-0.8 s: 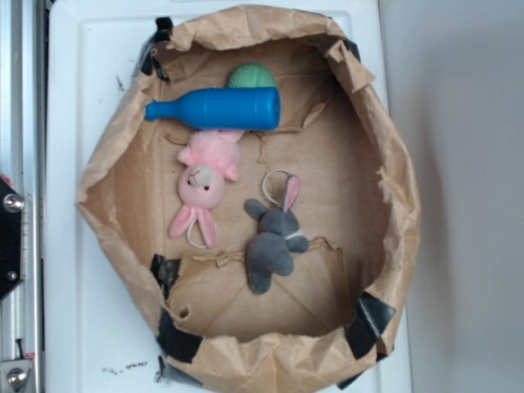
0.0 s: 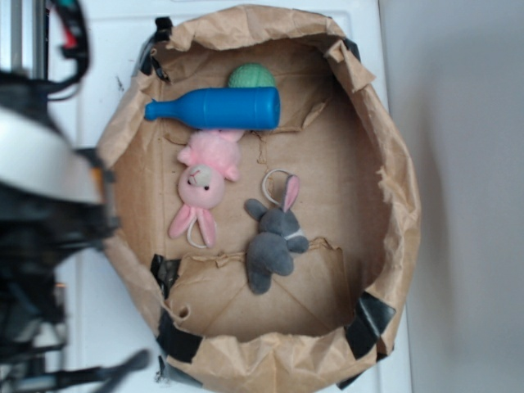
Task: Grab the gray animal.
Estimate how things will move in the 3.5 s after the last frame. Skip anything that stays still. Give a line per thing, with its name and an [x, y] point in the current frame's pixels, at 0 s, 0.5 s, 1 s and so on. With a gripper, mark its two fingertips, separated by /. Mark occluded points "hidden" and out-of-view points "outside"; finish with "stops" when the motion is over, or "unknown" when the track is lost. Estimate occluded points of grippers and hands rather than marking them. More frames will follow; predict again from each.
gray plush bunny: [274, 242] [274, 242] [274, 242] [274, 242] [274, 242] [290, 252] [287, 248] hidden
black robot gripper: [4, 205]/[74, 205] [136, 192]/[207, 197] [213, 181]/[282, 192] [218, 181]/[280, 199] [254, 209]/[307, 229] [271, 229]/[310, 246] [269, 229]/[303, 245] [242, 187]/[277, 203]

